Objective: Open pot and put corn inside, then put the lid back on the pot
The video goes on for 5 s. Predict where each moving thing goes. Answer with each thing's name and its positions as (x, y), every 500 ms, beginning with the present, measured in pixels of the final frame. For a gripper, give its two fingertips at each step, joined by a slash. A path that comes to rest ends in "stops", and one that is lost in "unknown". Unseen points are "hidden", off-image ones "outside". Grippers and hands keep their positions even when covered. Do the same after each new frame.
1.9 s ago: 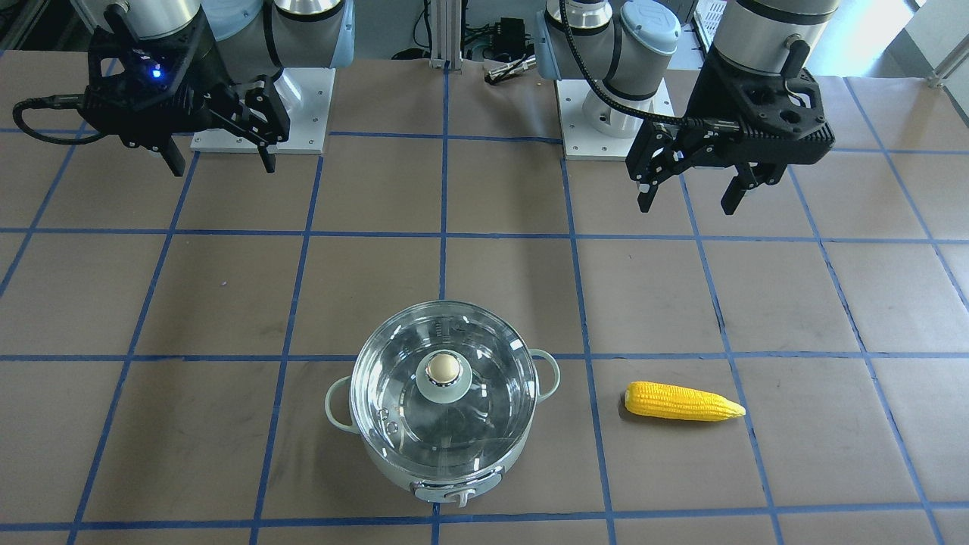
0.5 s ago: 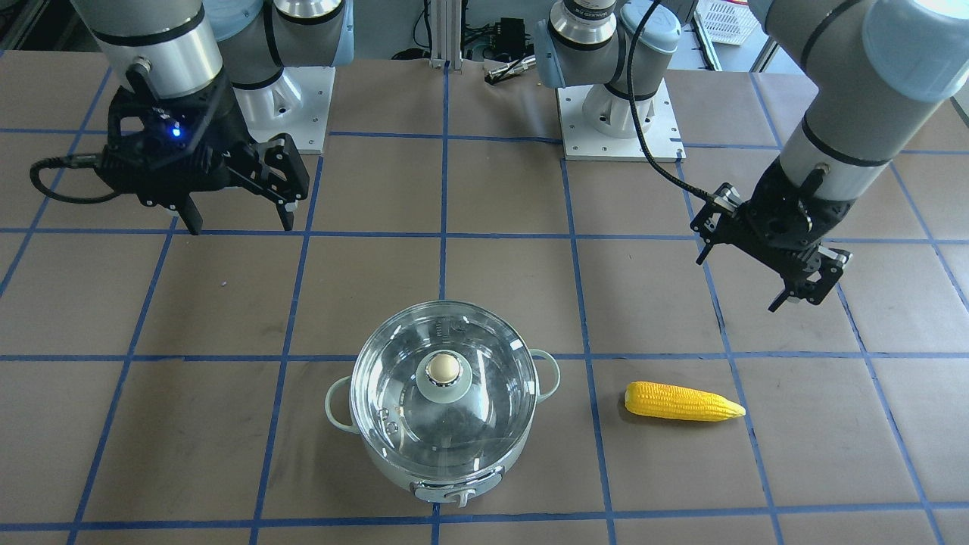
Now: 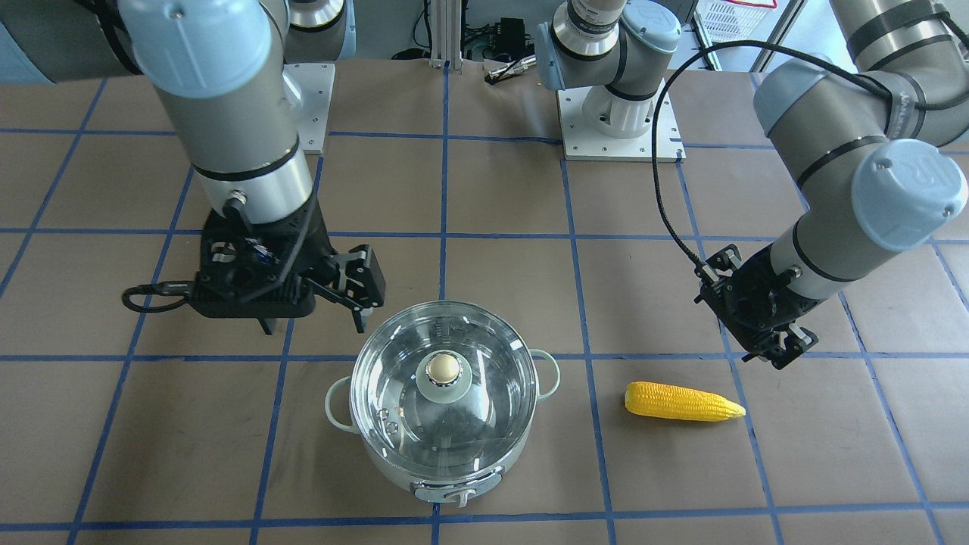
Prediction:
glass pot lid: (444, 386) (444, 386) (444, 386) (444, 386) (444, 386) (444, 387) (444, 387) (369, 315) (301, 247) (271, 215) (257, 200)
yellow corn cob: (683, 403) (683, 403) (683, 403) (683, 403) (683, 403) (683, 403) (684, 403) (685, 387) (662, 372) (557, 363) (493, 367)
robot's left gripper: (745, 354)/(701, 302) (742, 393)/(709, 337) (729, 420)/(709, 362) (718, 431)/(705, 373) (707, 433)/(697, 377) (701, 430)/(692, 376) (699, 420)/(693, 387) (730, 403)/(722, 378) (689, 386)/(680, 366) (577, 374)/(568, 355) (496, 369)/(489, 351)
robot's right gripper: (356, 326)/(272, 326) (456, 366)/(381, 364) (468, 378)/(397, 375) (472, 379)/(406, 377) (473, 379)/(412, 377) (464, 380)/(424, 379) (464, 378)/(425, 377) (423, 321)/(382, 322) (310, 219)/(265, 219) (282, 184)/(238, 186) (275, 184)/(231, 187)

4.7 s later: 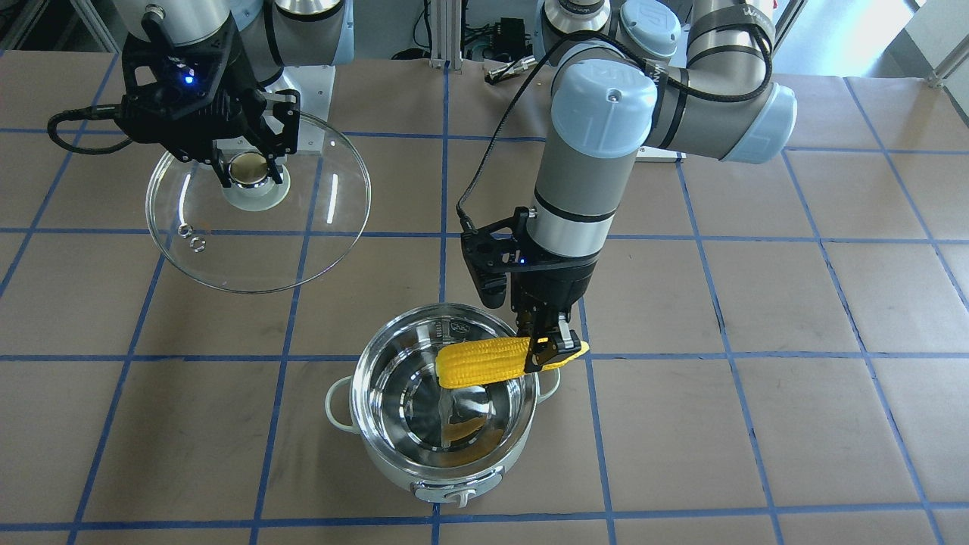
glass pot lid: (257, 200) (256, 201) (255, 201) (254, 203) (254, 204) (262, 239) (344, 306) (393, 343) (437, 377) (448, 387) (448, 388)
yellow corn cob: (507, 359) (480, 374) (453, 389) (447, 404) (445, 418) stops
robot's left gripper: (531, 370)/(522, 352) (478, 381)/(472, 363) (467, 401)/(462, 383) (471, 408)/(461, 380) (484, 402)/(458, 350) (547, 362)/(497, 314) (696, 341)/(622, 309) (721, 297)/(645, 287) (726, 285)/(652, 281) stops
robot's right gripper: (278, 184)/(234, 186) (274, 184)/(230, 187) (274, 184)/(229, 188) (274, 184)/(229, 188) (275, 187)/(230, 190) (273, 206)/(226, 210) (358, 282)/(314, 287) (441, 341)/(400, 345) (472, 367)/(433, 371) stops

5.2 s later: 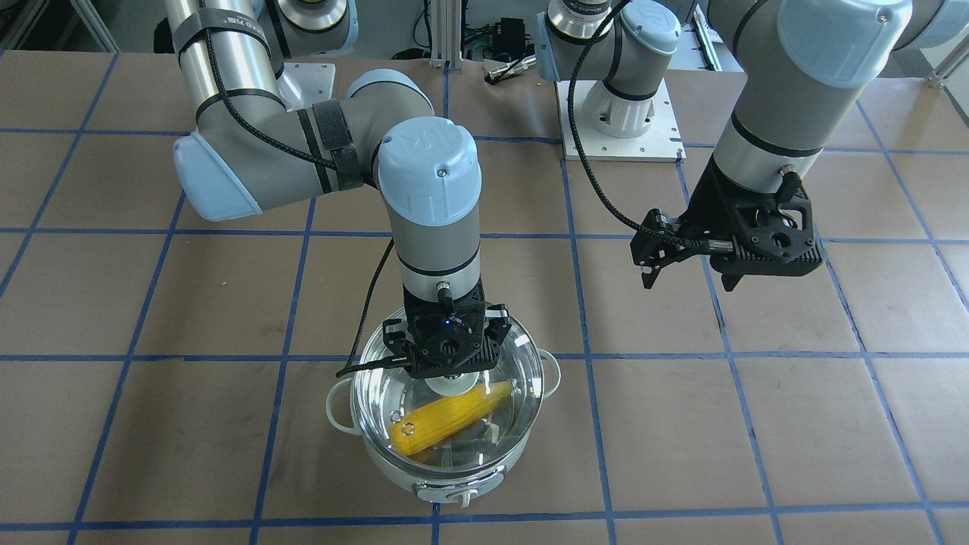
robot's right gripper: (471, 370)/(434, 375) (466, 374)/(429, 379) (465, 375)/(428, 381) (466, 378)/(429, 384) (465, 379)/(428, 385) (466, 379)/(427, 385) (465, 366)/(393, 376) (375, 290)/(296, 296) (296, 198)/(215, 199) (290, 168)/(211, 168) (285, 168)/(205, 167)

